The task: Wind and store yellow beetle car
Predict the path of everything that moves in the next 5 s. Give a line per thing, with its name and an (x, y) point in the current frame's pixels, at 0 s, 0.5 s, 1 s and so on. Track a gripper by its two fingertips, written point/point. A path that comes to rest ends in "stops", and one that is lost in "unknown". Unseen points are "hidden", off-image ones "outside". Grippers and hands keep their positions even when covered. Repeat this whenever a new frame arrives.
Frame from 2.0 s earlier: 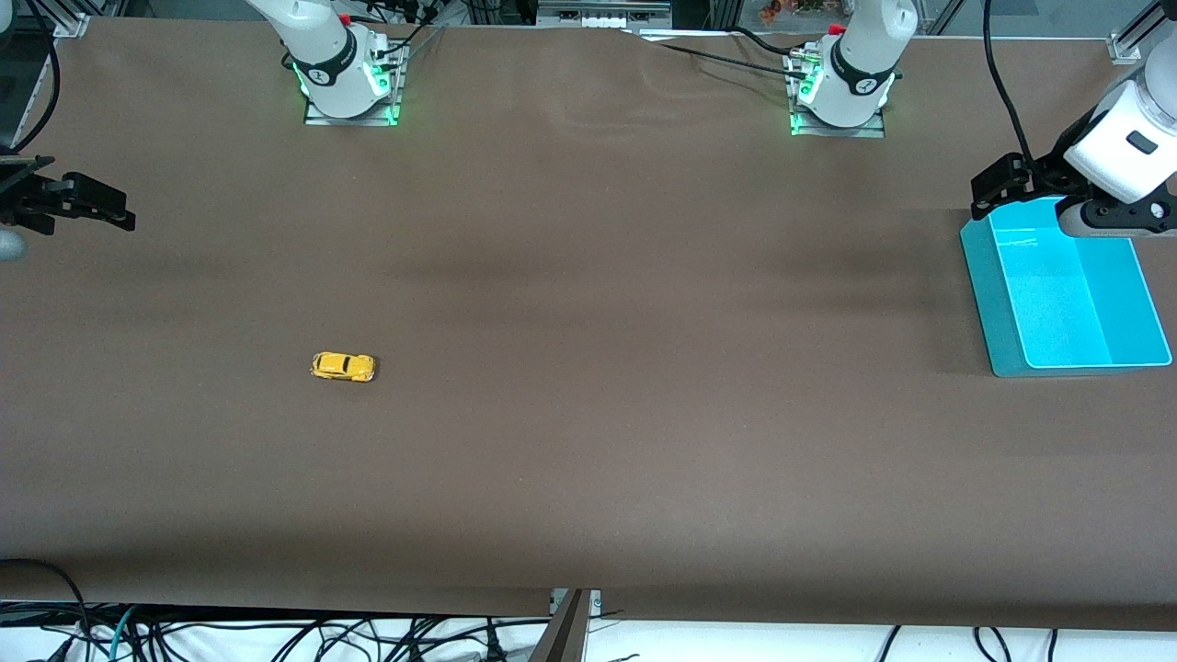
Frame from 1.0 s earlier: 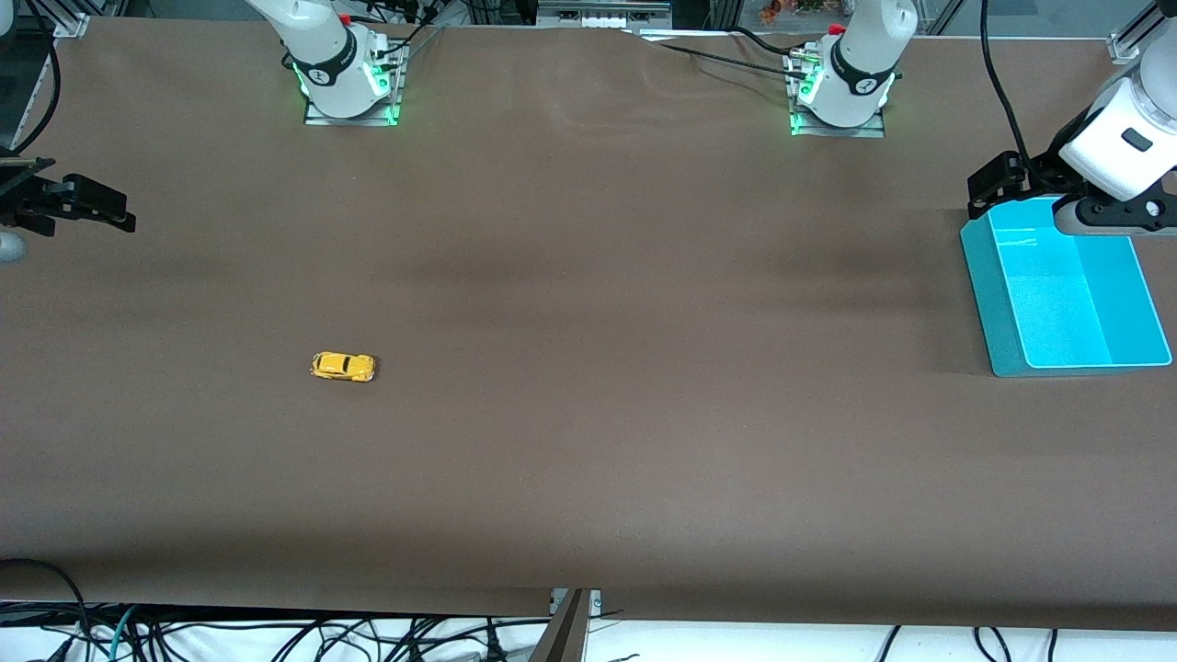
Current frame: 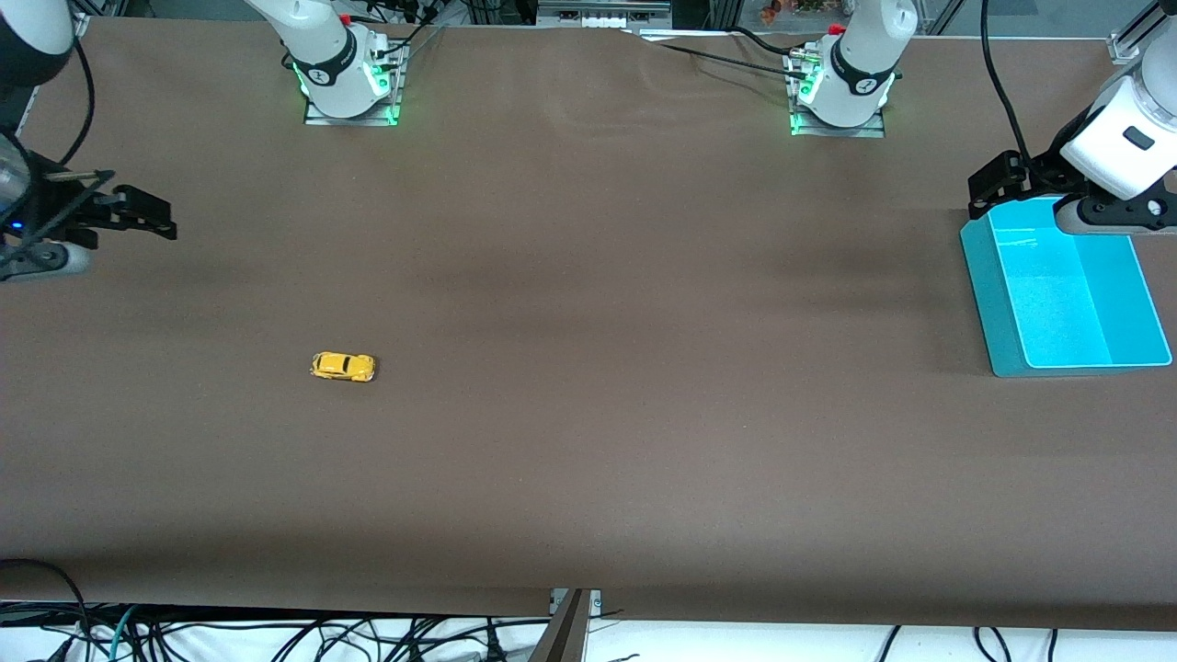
robot's right gripper: (98, 241)/(170, 232) (154, 250)/(220, 235) (195, 297)/(245, 259) (242, 342)/(272, 293) (288, 360)/(308, 313) (321, 378)/(335, 333) (328, 378)/(337, 342) (336, 372)/(340, 352) (329, 373)/(332, 352) (267, 374)/(270, 354) (242, 374)/(245, 354)

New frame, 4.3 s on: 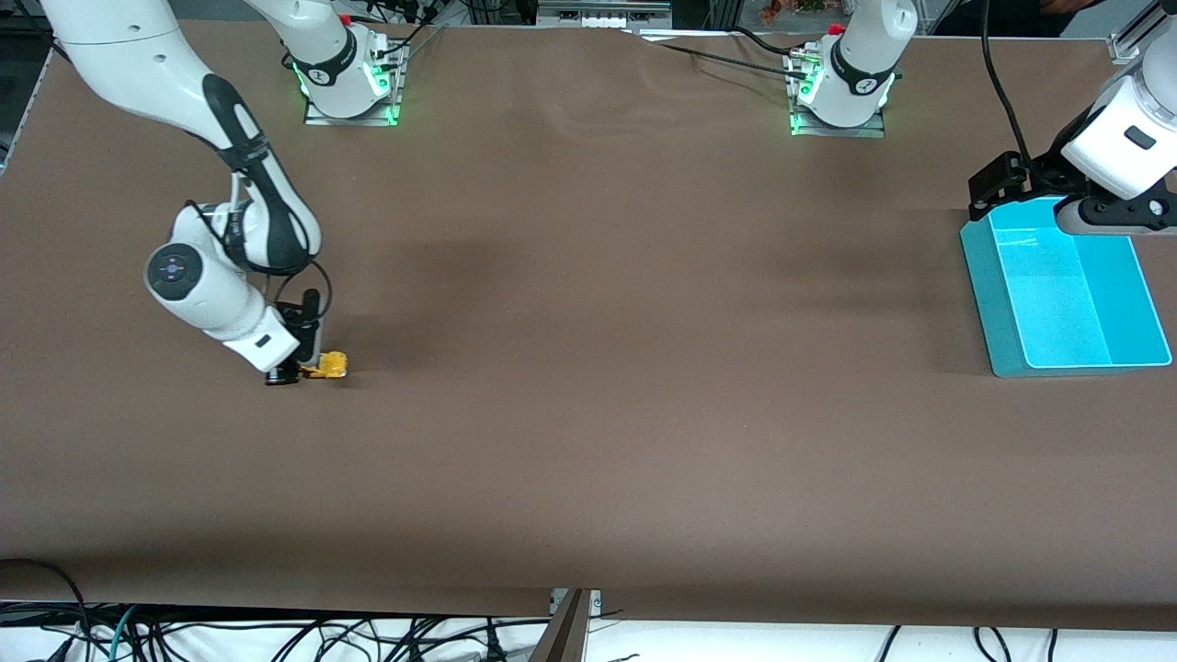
yellow beetle toy car: (316, 364) (328, 363) (339, 363) (362, 362) (605, 355) (856, 342) (951, 335) stops
robot's left gripper: (975, 212)/(1053, 213) (975, 212)/(1053, 213) (975, 212)/(1053, 213) (975, 212)/(1053, 213) (975, 212)/(1053, 213) (975, 212)/(1053, 213) (975, 212)/(1053, 213) (975, 218)/(1052, 219) (966, 264)/(1041, 264) (957, 303)/(1027, 310) (956, 316)/(1007, 347)
robot's right gripper: (301, 374)/(304, 354) (242, 374)/(246, 354) (244, 377)/(247, 352) (243, 389)/(249, 344) (238, 396)/(245, 349) (209, 400)/(229, 350) (193, 380)/(231, 336) (189, 351)/(243, 327) (170, 304)/(232, 295) (108, 254)/(179, 245) (38, 236)/(120, 232)

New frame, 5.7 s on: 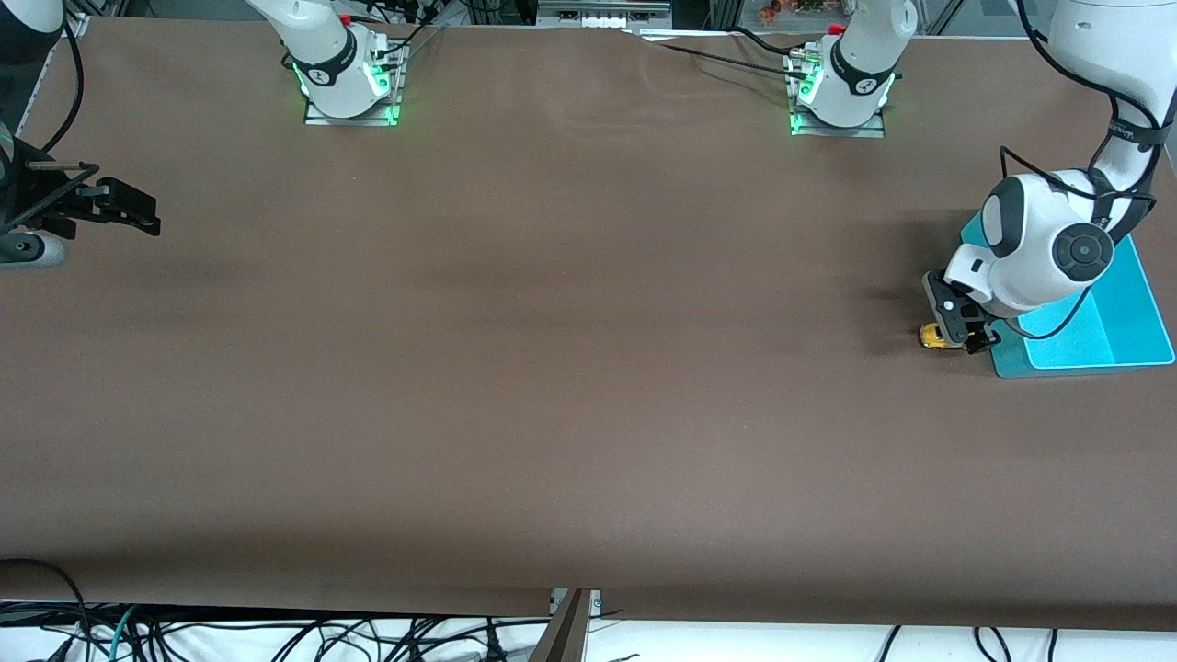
yellow beetle toy car: (951, 335) (951, 335) (952, 336) (956, 339) (977, 321) (1034, 273) (1071, 238) (1054, 240) (1036, 241) (1024, 243) (1024, 243)
robot's left gripper: (940, 296)/(958, 340) (938, 305)/(952, 349) (939, 315)/(949, 345) (949, 335)/(957, 357) (965, 315)/(974, 339) (1075, 250)/(1082, 275) (1056, 223)/(1061, 246) (1028, 225)/(1031, 247) (1017, 235)/(1020, 255) (1030, 227)/(1038, 271) (1087, 230)/(1105, 280)

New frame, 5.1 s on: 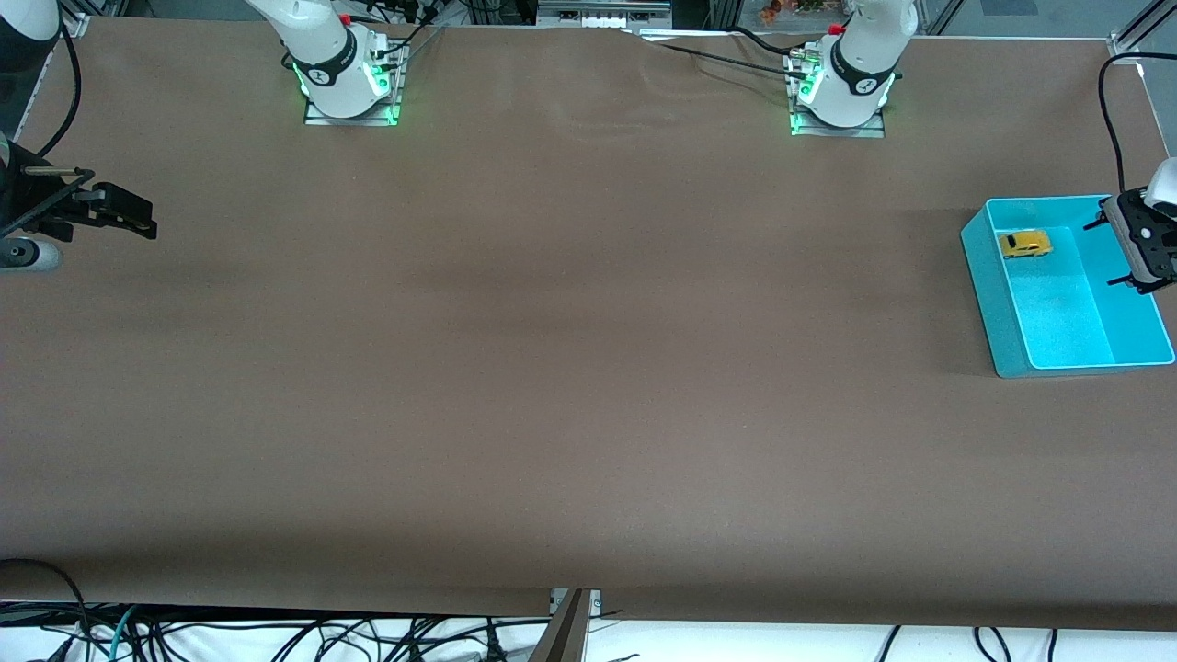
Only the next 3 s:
robot's left gripper: (1091, 230)/(1115, 280) (1072, 240)/(1122, 281) (1020, 247)/(1085, 273) (989, 244)/(1061, 253) (985, 245)/(1054, 248) stops

